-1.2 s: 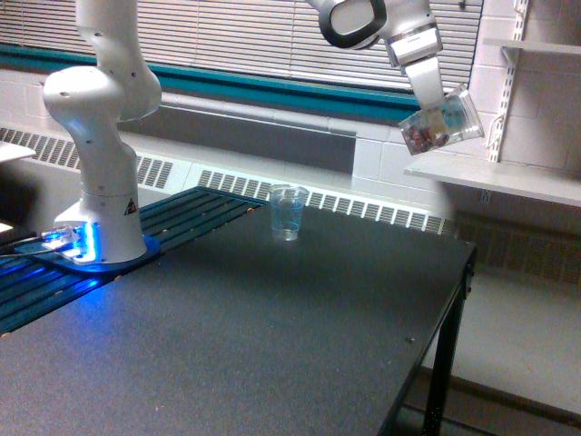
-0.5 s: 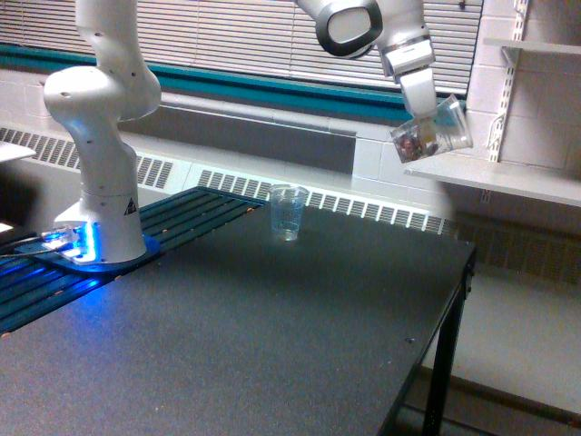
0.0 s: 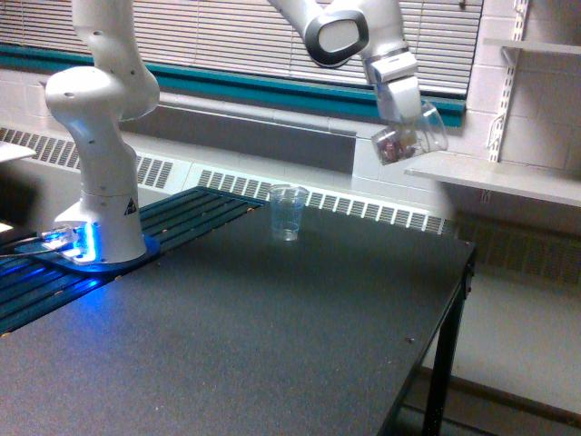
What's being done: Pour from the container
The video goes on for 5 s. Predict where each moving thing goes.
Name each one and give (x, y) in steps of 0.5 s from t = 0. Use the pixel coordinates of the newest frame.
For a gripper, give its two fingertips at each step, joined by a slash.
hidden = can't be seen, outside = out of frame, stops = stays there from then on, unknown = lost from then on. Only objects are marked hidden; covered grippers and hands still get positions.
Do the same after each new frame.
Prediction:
clear plastic container: (410, 135) (376, 136) (341, 137) (320, 143) (299, 150) (280, 156) (266, 163) (266, 164) (264, 171) (269, 171) (272, 171)
small colorful beads: (394, 151) (362, 149) (330, 148) (308, 153) (287, 158) (267, 163) (254, 170) (253, 171) (255, 179) (267, 190) (279, 206)
gripper: (407, 145)/(406, 144) (375, 137)/(374, 137) (342, 143)/(340, 143) (318, 143)/(316, 143) (294, 153)/(292, 153) (279, 160)/(277, 159) (265, 166)/(264, 166) (265, 167)/(263, 167) (260, 175)/(258, 174) (268, 174)/(266, 174) (270, 174)/(268, 174)

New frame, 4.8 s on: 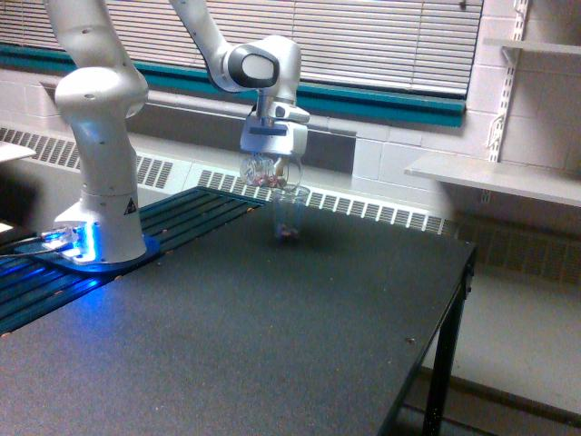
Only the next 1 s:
small colorful beads: (276, 199) (284, 217) (289, 226)

